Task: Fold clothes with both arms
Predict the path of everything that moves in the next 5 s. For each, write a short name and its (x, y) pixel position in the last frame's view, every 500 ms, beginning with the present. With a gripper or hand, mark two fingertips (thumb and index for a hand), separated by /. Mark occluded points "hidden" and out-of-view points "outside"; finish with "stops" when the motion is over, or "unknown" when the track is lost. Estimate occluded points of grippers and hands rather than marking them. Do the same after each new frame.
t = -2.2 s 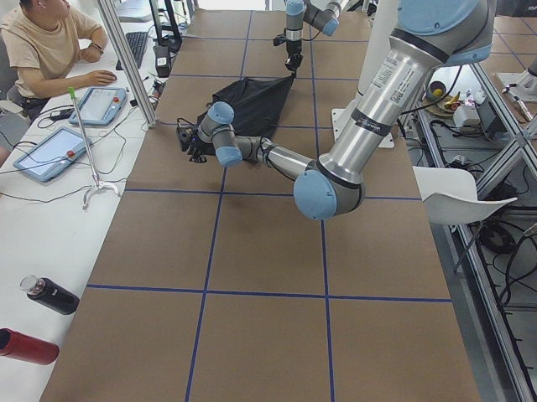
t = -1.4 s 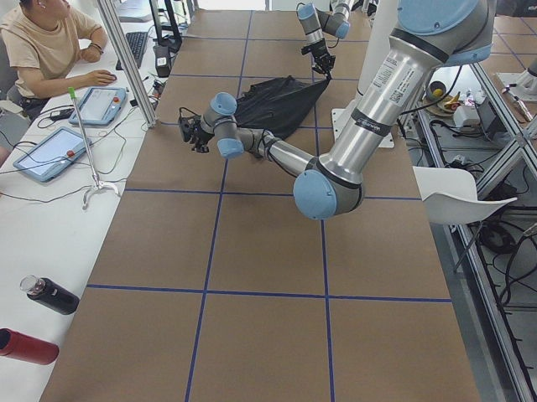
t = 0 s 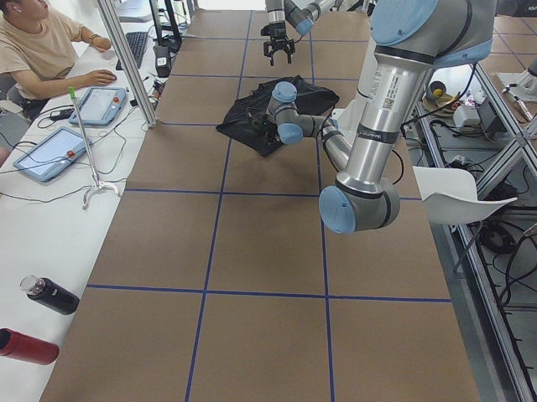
black garment: (276, 113) (276, 113) (276, 113) (276, 113) (275, 113) (261, 117) (248, 121) (246, 122) stops
human hand on the left: (102, 50)/(111, 47) (111, 44)/(121, 40) (120, 38)/(130, 33) stops
robot's left gripper: (267, 144)/(263, 136) (268, 152)/(263, 145) (268, 155)/(262, 147) (266, 158)/(261, 150) (260, 153)/(260, 153) (226, 139)/(225, 139) (189, 128)/(189, 127) (183, 130)/(182, 120) (201, 133)/(200, 118) (221, 127)/(219, 112) (232, 126)/(230, 110)
robot's right gripper: (274, 67)/(290, 65) (271, 68)/(287, 65) (271, 68)/(287, 66) (271, 68)/(287, 66) (272, 68)/(287, 66) (271, 67)/(287, 65) (263, 60)/(278, 59) (253, 62)/(267, 64) (262, 81)/(273, 79) (283, 98)/(285, 90) (292, 104)/(289, 96)

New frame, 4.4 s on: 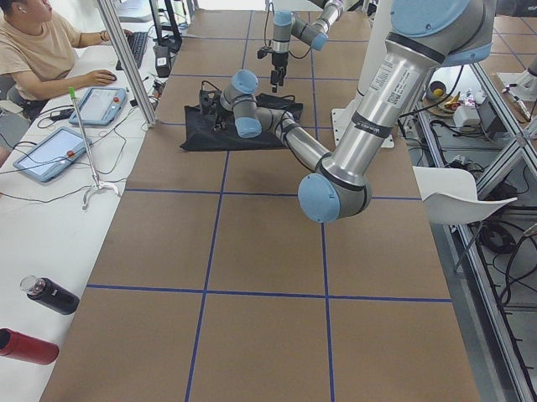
human hand on the left: (122, 38)/(133, 33) (122, 38)/(133, 33) (122, 38)/(133, 33) (114, 40)/(124, 37) (99, 44)/(104, 44) (83, 48)/(84, 51) (74, 50)/(71, 55) (73, 50)/(71, 55) (73, 51)/(71, 56) (72, 54)/(71, 59) (60, 60)/(57, 65)
robot's left gripper: (216, 128)/(214, 113) (230, 126)/(228, 111) (233, 126)/(231, 110) (234, 125)/(232, 109) (235, 123)/(232, 108) (236, 121)/(233, 105) stops
robot's right gripper: (278, 95)/(283, 88) (290, 103)/(287, 94) (292, 106)/(289, 101) (292, 107)/(290, 104) (290, 106)/(290, 106) (291, 100)/(291, 100) (299, 99)/(299, 99) (299, 101)/(299, 100) (300, 96)/(301, 90) (297, 98)/(302, 94) (295, 101)/(302, 97)

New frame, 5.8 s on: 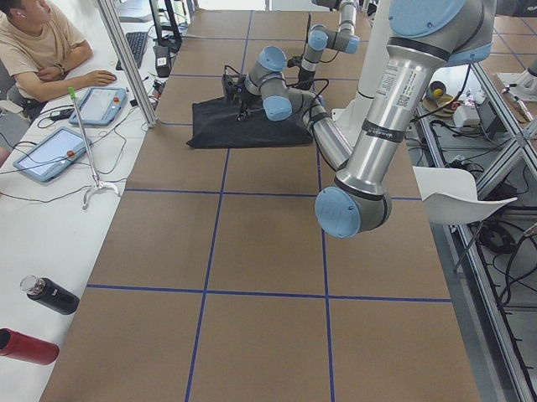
robot's left gripper: (237, 120)/(235, 104) (237, 120)/(235, 104) (237, 120)/(235, 104) (237, 120)/(235, 104) (238, 119)/(235, 103) (238, 118)/(236, 103) (241, 118)/(236, 102) (250, 113)/(242, 98) (273, 125)/(264, 113) (294, 133)/(285, 124) (311, 144)/(302, 136)

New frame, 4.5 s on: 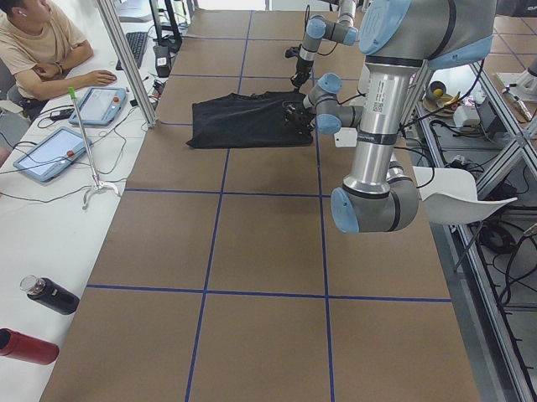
robot's left gripper: (294, 133)/(285, 124) (311, 144)/(302, 136) (317, 145)/(308, 138) (315, 144)/(306, 136) (312, 143)/(304, 136) (307, 140)/(306, 139) (305, 133)/(305, 133) (308, 123)/(308, 123) (308, 111)/(308, 111) (304, 109)/(303, 109) (278, 108)/(278, 108)
robot's right gripper: (296, 92)/(296, 92) (296, 93)/(296, 93) (296, 93)/(296, 93) (296, 93)/(296, 93) (296, 93)/(296, 93) (296, 93)/(296, 93) (296, 92)/(296, 92) (303, 84)/(303, 84) (305, 76)/(305, 76) (292, 69)/(292, 69) (271, 68)/(271, 68)

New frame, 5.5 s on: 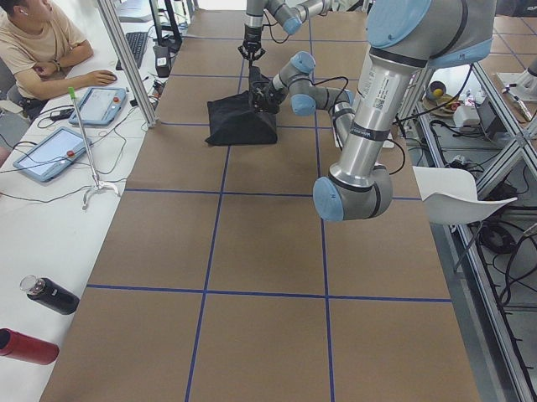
black garment: (244, 116) (240, 115) (235, 114) stops
robot's left gripper: (255, 111)/(255, 111) (234, 114)/(234, 114) (206, 125)/(205, 124) (187, 136)/(178, 126) (195, 136)/(182, 119) (217, 142)/(212, 122) (219, 175)/(228, 155) (212, 220)/(227, 200) (216, 232)/(232, 211) (221, 228)/(237, 206) (220, 242)/(235, 219)
robot's right gripper: (251, 69)/(251, 69) (231, 74)/(231, 74) (215, 85)/(215, 85) (193, 78)/(201, 78) (190, 65)/(207, 64) (210, 44)/(222, 40) (231, 19)/(236, 13) (253, 8)/(255, 0) (257, 6)/outside stops

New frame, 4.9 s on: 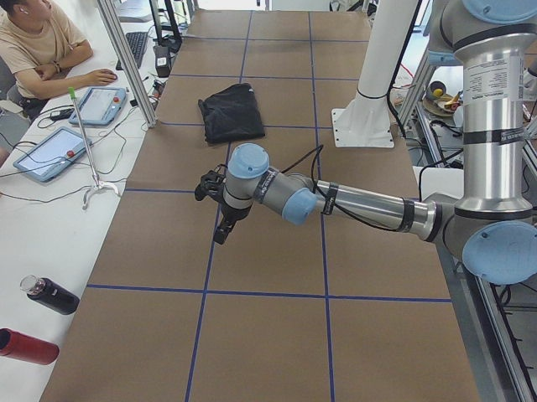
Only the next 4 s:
human hand on the right: (107, 73)/(117, 76) (107, 73)/(117, 76) (107, 73)/(117, 76) (107, 73)/(117, 76) (107, 73)/(117, 76) (107, 73)/(117, 77) (107, 74)/(117, 77) (102, 68)/(111, 72) (95, 61)/(104, 65)
robot's left gripper: (221, 239)/(236, 216) (218, 254)/(231, 229) (221, 264)/(233, 237) (223, 259)/(235, 233) (222, 251)/(234, 225) stops

